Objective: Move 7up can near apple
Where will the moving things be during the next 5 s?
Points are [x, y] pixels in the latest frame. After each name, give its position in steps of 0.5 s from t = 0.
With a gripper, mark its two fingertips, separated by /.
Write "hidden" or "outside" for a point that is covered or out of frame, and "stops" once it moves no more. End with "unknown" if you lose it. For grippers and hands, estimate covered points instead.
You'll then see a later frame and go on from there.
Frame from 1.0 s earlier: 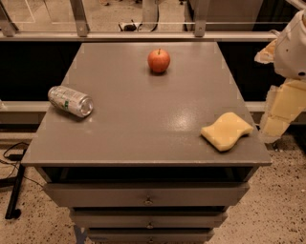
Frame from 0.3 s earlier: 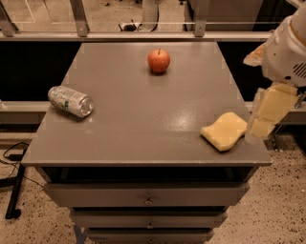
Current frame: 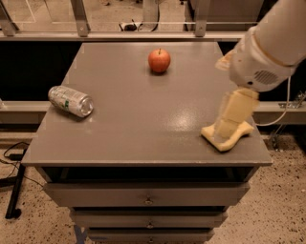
silver 7up can: [71, 101] [71, 101] [71, 101] [71, 101] [71, 101] [71, 101] [71, 101] [72, 100] [75, 97] [93, 85] [112, 65]
robot gripper: [219, 139]/[218, 65] [176, 130]/[182, 65] [132, 121]/[148, 67] [107, 118]/[127, 66] [80, 118]/[104, 65] [63, 120]/[89, 69] [57, 120]/[85, 73] [63, 111]/[81, 82] [74, 102]/[86, 85] [92, 90]/[103, 73] [111, 71]/[122, 52]

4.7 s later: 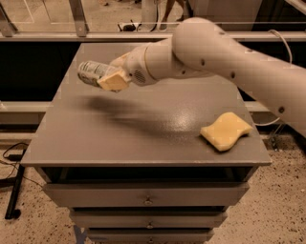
silver 7up can: [101, 76] [118, 59] [142, 40] [169, 25] [184, 33] [196, 46] [196, 60] [192, 66] [190, 69] stops
robot gripper: [100, 82]/[111, 64] [117, 65]/[128, 46] [142, 47]/[152, 26] [170, 34]/[178, 11] [185, 41]/[193, 19] [197, 53]/[203, 33] [198, 67]/[204, 49] [194, 72]/[200, 56] [192, 75]/[197, 58] [191, 75]/[196, 59] [192, 81]/[200, 55]

